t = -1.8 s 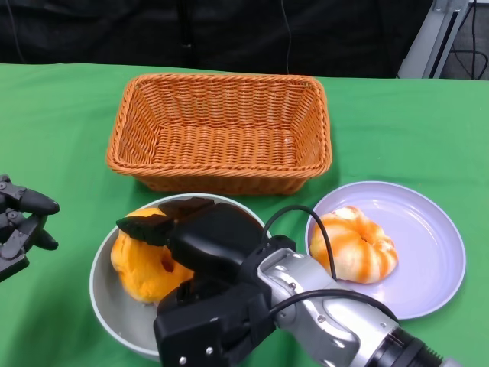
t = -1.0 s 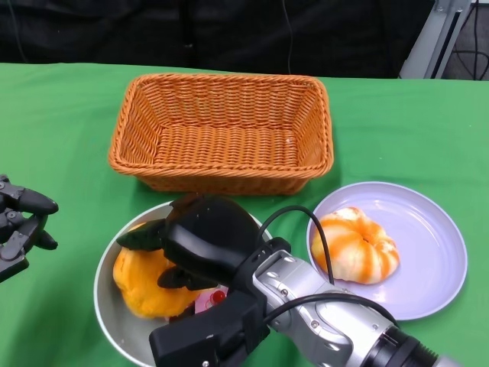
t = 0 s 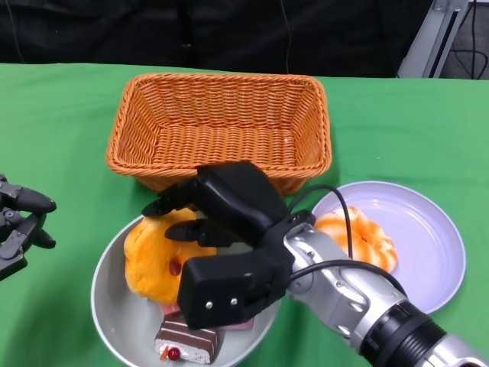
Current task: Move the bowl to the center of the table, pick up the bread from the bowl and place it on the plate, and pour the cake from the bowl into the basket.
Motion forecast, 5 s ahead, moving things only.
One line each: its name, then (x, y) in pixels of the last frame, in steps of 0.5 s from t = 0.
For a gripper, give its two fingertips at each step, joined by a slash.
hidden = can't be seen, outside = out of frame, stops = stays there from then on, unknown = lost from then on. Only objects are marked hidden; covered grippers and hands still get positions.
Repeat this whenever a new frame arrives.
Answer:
orange ring-shaped bread: (171, 255) (167, 259) (165, 261) (165, 261) (165, 261) (165, 261) (164, 261) (164, 261) (163, 261) (161, 261) (160, 265)
right gripper: (165, 234)/(142, 213) (183, 236)/(161, 218) (188, 250)/(162, 218) (174, 272)/(140, 208) (171, 274)/(138, 209) (170, 264)/(139, 199) (167, 268)/(137, 203) (163, 273)/(134, 207) (161, 273)/(131, 208) (161, 273)/(128, 208) (159, 275)/(126, 217)

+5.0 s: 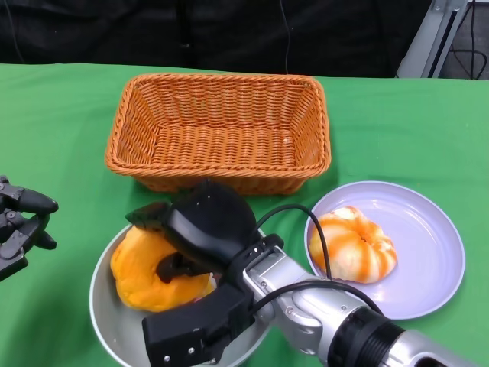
pale gray bowl: (182, 292) (165, 292) (166, 293) (176, 285) stops
orange ring-shaped bread: (160, 265) (159, 245) (166, 235) (174, 208) (188, 198) (249, 181) (304, 173) (363, 174) (397, 191) (411, 217) (416, 233)
yellow striped cake slice: (205, 281) hidden hidden (204, 271) stops
right gripper: (159, 275)/(126, 217) (156, 251)/(129, 194) (164, 239)/(142, 182) (174, 211)/(158, 151) (189, 200)/(176, 141) (251, 181)/(240, 124) (307, 171)/(296, 116) (366, 169)/(356, 116) (400, 187)/(392, 135) (411, 211)/(407, 165) (415, 227)/(413, 184)

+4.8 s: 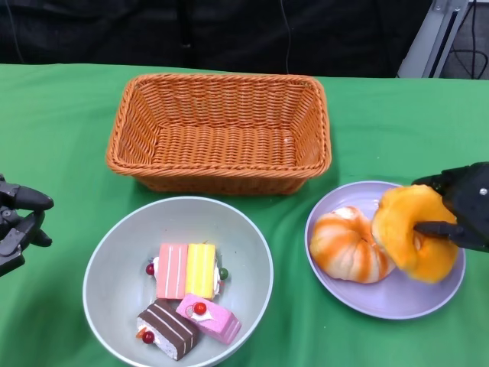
left gripper: (43, 212)/(53, 203) (43, 212)/(54, 203) (44, 212)/(55, 203) (46, 212)/(55, 203) (45, 213)/(55, 205) (46, 216)/(55, 207) (53, 219)/(63, 211) (63, 245)/(82, 217) (66, 303)/(107, 225) (74, 343)/(130, 282) (81, 351)/(135, 315)
right gripper: (414, 227)/(412, 183) (416, 227)/(415, 184) (418, 225)/(417, 177) (410, 227)/(419, 162) (399, 210)/(413, 133) (384, 204)/(385, 125) (366, 226)/(346, 163) (366, 220)/(344, 187) (376, 205)/(367, 190) (380, 198)/(373, 187) (383, 195)/(376, 183)

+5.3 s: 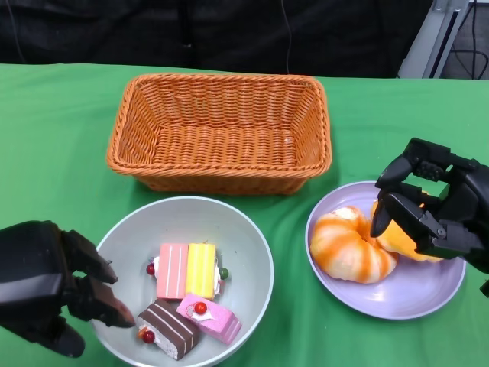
pale gray bowl: (180, 283) (189, 279) (173, 275) (189, 274) stops
chocolate cake slice: (168, 330) (176, 324) (180, 316) stops
bright pink cake slice with cherry: (209, 319) (216, 312) (213, 297) (215, 307) stops
salmon striped cake slice: (169, 271) (175, 266) (168, 258) (176, 261) stops
yellow striped cake slice: (204, 271) (210, 265) (201, 251) (211, 261) stops
left gripper: (81, 352)/(134, 323) (105, 342)/(150, 317) (99, 356)/(141, 336) (91, 347)/(138, 326) (86, 352)/(151, 310) (96, 361)/(164, 314) (105, 360)/(168, 317) (113, 363)/(168, 323) (119, 364)/(172, 327) (121, 363)/(179, 320) (128, 349)/(174, 317)

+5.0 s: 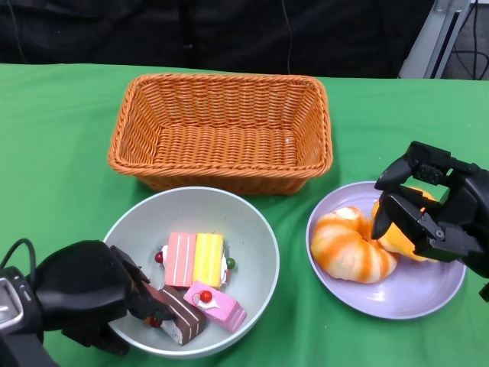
pale gray bowl: (189, 272) (181, 254) (175, 247) (175, 228) (180, 200) (194, 159) (203, 110) (227, 69) (262, 48) (285, 44) (281, 51)
chocolate cake slice: (176, 315) (173, 297) (168, 289) (167, 271) (170, 242) (178, 198) hidden hidden hidden hidden hidden
bright pink cake slice with cherry: (215, 307) (212, 285) (207, 276) (210, 257) (217, 226) (230, 180) hidden hidden hidden hidden (233, 126)
salmon striped cake slice: (177, 259) (168, 246) (162, 240) (161, 224) (167, 201) (182, 165) hidden hidden hidden hidden hidden
yellow striped cake slice: (212, 260) (201, 243) (195, 236) (196, 219) (202, 194) (218, 156) hidden hidden hidden hidden hidden
left gripper: (128, 349)/(174, 317) (135, 333)/(157, 319) (134, 325)/(144, 313) (134, 308)/(145, 287) (140, 281)/(151, 250) (157, 239)/(164, 196) (176, 178)/(170, 129) (209, 133)/(200, 77) (251, 101)/(230, 43) (267, 72)/(233, 20) (254, 61)/(220, 33)
right gripper: (382, 197)/(376, 188) (383, 195)/(377, 187) (383, 195)/(377, 187) (382, 196)/(375, 188) (380, 199)/(372, 192) (376, 207)/(367, 200) (373, 216)/(365, 208) (373, 224)/(368, 216) (372, 227)/(369, 220) (373, 230)/(370, 223) (375, 232)/(370, 225)

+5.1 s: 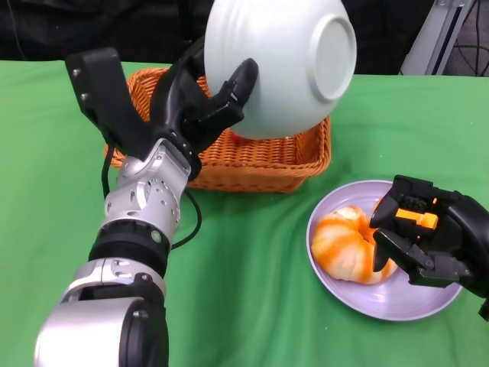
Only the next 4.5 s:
pale gray bowl: (280, 52) (260, 60) (256, 65) (256, 62) (259, 45) (274, 38) (276, 66) (252, 106) (229, 147) (202, 196)
left gripper: (252, 60)/(218, 34) (226, 47)/(200, 49) (215, 46)/(200, 60) (214, 40)/(199, 58) (221, 31)/(195, 37) (244, 60)/(212, 23) (245, 130)/(233, 61) (216, 176)/(217, 130) (186, 223)/(201, 199) (157, 273)/(168, 264)

